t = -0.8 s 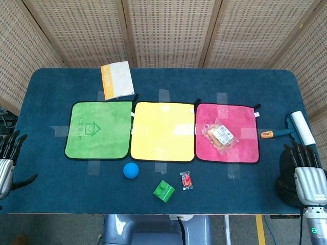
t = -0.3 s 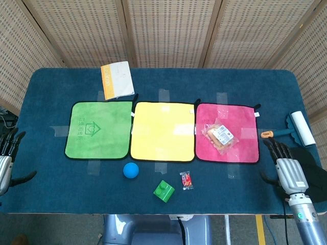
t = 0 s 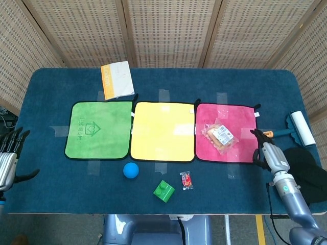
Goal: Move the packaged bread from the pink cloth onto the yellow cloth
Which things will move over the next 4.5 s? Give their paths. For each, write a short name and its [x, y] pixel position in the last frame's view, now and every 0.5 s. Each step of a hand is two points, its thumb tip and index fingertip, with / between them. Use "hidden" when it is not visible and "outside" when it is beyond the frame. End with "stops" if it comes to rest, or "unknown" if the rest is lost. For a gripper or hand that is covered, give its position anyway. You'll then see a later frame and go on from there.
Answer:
packaged bread: [220, 137] [220, 137] [217, 137] [204, 136] [189, 136] [175, 136] [163, 136] [158, 136] stops
right robot hand: [256, 150]/[250, 131] [246, 146]/[241, 130] [232, 145]/[229, 130] [215, 145]/[212, 130] [200, 144]/[196, 129] [186, 144]/[182, 130] [174, 144]/[169, 131] [175, 141]/[170, 125] [195, 142]/[190, 119] [245, 161]/[238, 128]

